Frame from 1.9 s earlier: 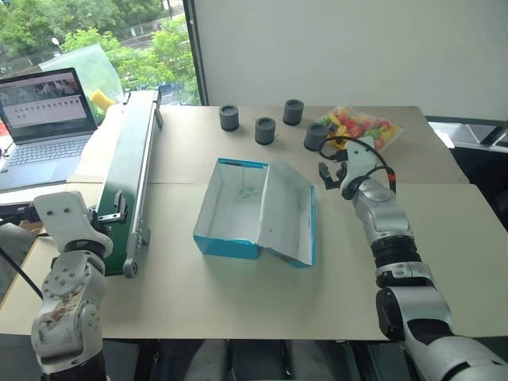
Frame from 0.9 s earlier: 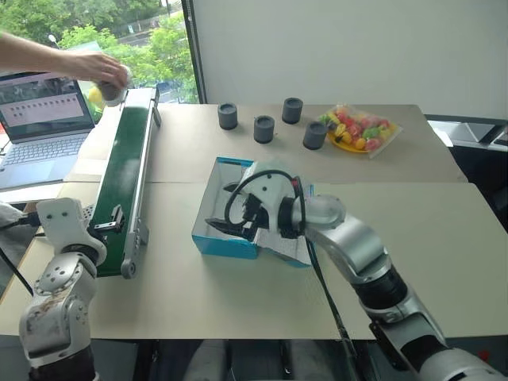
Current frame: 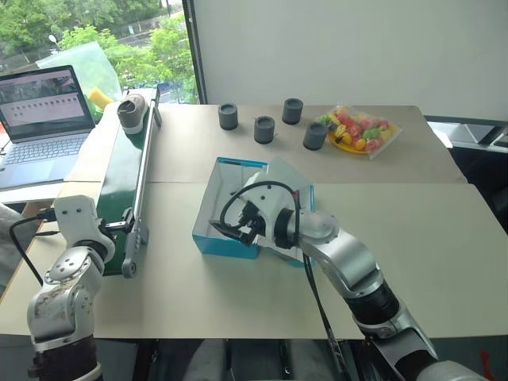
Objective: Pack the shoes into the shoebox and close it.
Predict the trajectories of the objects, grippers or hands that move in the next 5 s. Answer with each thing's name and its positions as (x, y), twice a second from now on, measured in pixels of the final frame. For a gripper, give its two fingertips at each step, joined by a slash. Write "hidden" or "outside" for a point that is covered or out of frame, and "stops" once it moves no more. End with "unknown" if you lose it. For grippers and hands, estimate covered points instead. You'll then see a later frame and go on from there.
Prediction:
grey sneaker with white sole: (133, 113) (127, 133) (120, 160) (113, 191) (108, 203) (128, 161) (224, 176) (232, 175) (236, 169) (239, 151) (231, 188)
left gripper: (81, 212)/(130, 208) (82, 214)/(130, 211) (82, 216)/(130, 212) (83, 218)/(130, 215) (88, 218)/(123, 217) (112, 185)/(146, 183) (203, 195)/(235, 199) (208, 192)/(242, 201) (209, 194)/(245, 205) (204, 210)/(243, 225) (177, 218)/(205, 248)
right gripper: (209, 221)/(230, 193) (213, 218)/(236, 191) (213, 217)/(236, 191) (211, 210)/(233, 184) (210, 203)/(233, 177) (211, 189)/(234, 173) (232, 172)/(242, 165) (234, 171)/(242, 167) (236, 167)/(242, 165) (237, 152)/(243, 149) (230, 181)/(238, 170)

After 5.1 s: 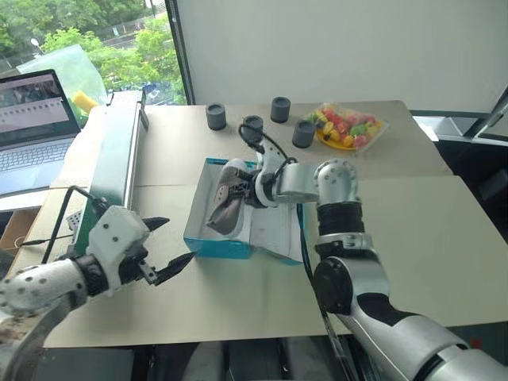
grey sneaker with white sole: (229, 198) (246, 209) (240, 211) (233, 214) stops
grey sneaker with white sole: hidden hidden hidden hidden hidden (65, 112) (113, 108) (119, 122) (114, 146) (109, 170) (103, 193)
left gripper: (170, 220)/(196, 252) (167, 221)/(193, 255) (171, 219)/(196, 253) (174, 216)/(198, 252) (119, 206)/(164, 220) (77, 204)/(124, 203) (76, 211)/(124, 209) (77, 212)/(125, 210) (78, 213)/(126, 212) (80, 218)/(124, 216) (83, 224)/(120, 223)
right gripper: (229, 190)/(237, 176) (239, 205)/(245, 194) (228, 189)/(234, 179) (216, 169)/(222, 161) (211, 194)/(221, 168) (214, 219)/(224, 192) (208, 223)/(223, 193) (206, 225)/(222, 195) stops

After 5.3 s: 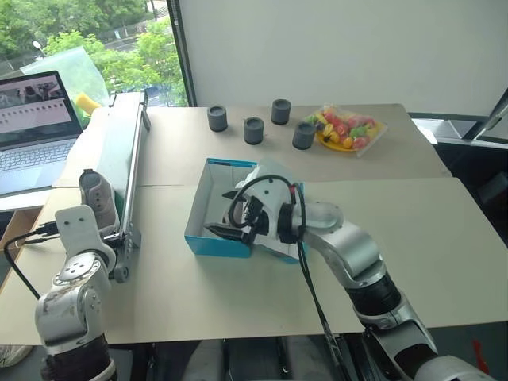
grey sneaker with white sole: (100, 206) (115, 147) (188, 158) (222, 161) (221, 158) (215, 166) (205, 185) (213, 193) (222, 194) (215, 206) (211, 210)
left gripper: (84, 228)/(118, 227) (102, 187)/(136, 183) (169, 192)/(201, 194) (200, 194)/(231, 198) (198, 191)/(234, 198) (177, 197)/(213, 212) (141, 211)/(170, 237) (147, 213)/(174, 242) (151, 215)/(178, 244) (148, 216)/(175, 244) (146, 216)/(175, 245)
right gripper: (204, 225)/(221, 195) (201, 202)/(223, 183) (220, 175)/(234, 167) (229, 163)/(239, 161) (230, 160)/(239, 159) (224, 165)/(233, 161) (212, 180)/(221, 169) (219, 188)/(222, 172) (229, 190)/(226, 169) (223, 203)/(223, 180) (216, 199)/(217, 183)

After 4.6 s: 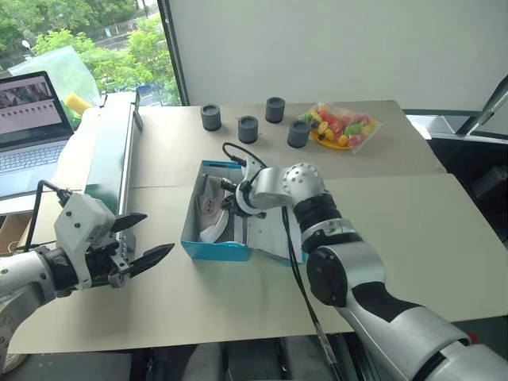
blue shoebox: (244, 213) (244, 213) (244, 213) (248, 209) (252, 205) (261, 184) (250, 183) (248, 183) (249, 183) (255, 184) (271, 186)
grey sneaker with white sole: (233, 214) (233, 214) (233, 214) (237, 212) (241, 209) (255, 194) (252, 184) (252, 183) (253, 183) (258, 184) (273, 189)
grey sneaker with white sole: (214, 210) (210, 210) (214, 210) (216, 208) (218, 207) (230, 199) (229, 192) (231, 190) (232, 190) (236, 190) (249, 190)
left gripper: (148, 215)/(175, 244) (146, 216)/(175, 245) (152, 209)/(181, 237) (156, 206)/(183, 236) (160, 203)/(185, 234) (163, 204)/(188, 234) (162, 204)/(188, 234) (161, 207)/(187, 236) stops
right gripper: (221, 206)/(221, 183) (214, 196)/(216, 183) (234, 191)/(240, 187) (250, 220)/(257, 209) (267, 249)/(274, 231) (292, 208)/(299, 201) (256, 152)/(262, 148) (249, 171)/(254, 166) (256, 200)/(260, 190) (267, 219)/(269, 200) (272, 224)/(273, 210)

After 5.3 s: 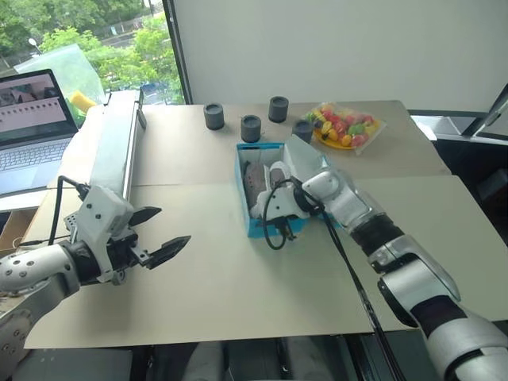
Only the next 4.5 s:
blue shoebox: (281, 187) (269, 218) (268, 219) (271, 219) (272, 216) (277, 207) (269, 206) (256, 207) (251, 209) (251, 211)
grey sneaker with white sole: (282, 191) (265, 219) (262, 222) (263, 221) (264, 219) (268, 213) hidden hidden hidden hidden
grey sneaker with white sole: (257, 190) (239, 220) (236, 219) (238, 217) (239, 216) (241, 213) hidden hidden hidden hidden
left gripper: (162, 210)/(191, 236) (165, 208)/(194, 235) (168, 207)/(196, 234) (170, 207)/(197, 234) (170, 207)/(197, 233) (171, 204)/(197, 231) (175, 204)/(200, 231) (176, 206)/(201, 233) (171, 209)/(199, 236) (167, 210)/(197, 237)
right gripper: (275, 227)/(275, 217) (240, 257)/(243, 248) (228, 257)/(229, 240) (253, 272)/(255, 250) (283, 279)/(289, 268) (304, 248)/(310, 241) (281, 225)/(288, 219) (233, 197)/(240, 193) (212, 193)/(220, 187) (212, 204)/(218, 197)

